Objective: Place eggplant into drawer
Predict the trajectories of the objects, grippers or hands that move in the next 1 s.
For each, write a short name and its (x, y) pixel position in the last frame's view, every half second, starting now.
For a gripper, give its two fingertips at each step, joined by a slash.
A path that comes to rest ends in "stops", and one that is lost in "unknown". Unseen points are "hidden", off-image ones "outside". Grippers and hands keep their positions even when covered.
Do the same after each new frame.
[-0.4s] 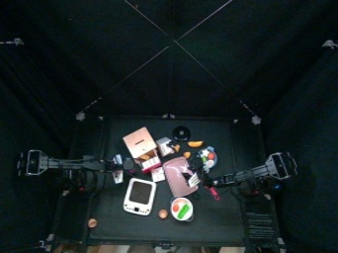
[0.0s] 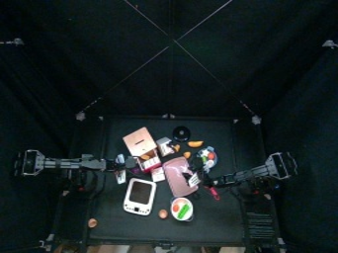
purple toy eggplant: (135, 171) (146, 166) (148, 160)
left gripper: (141, 173)/(141, 167) (151, 170)/(150, 164) (153, 162)/(151, 157)

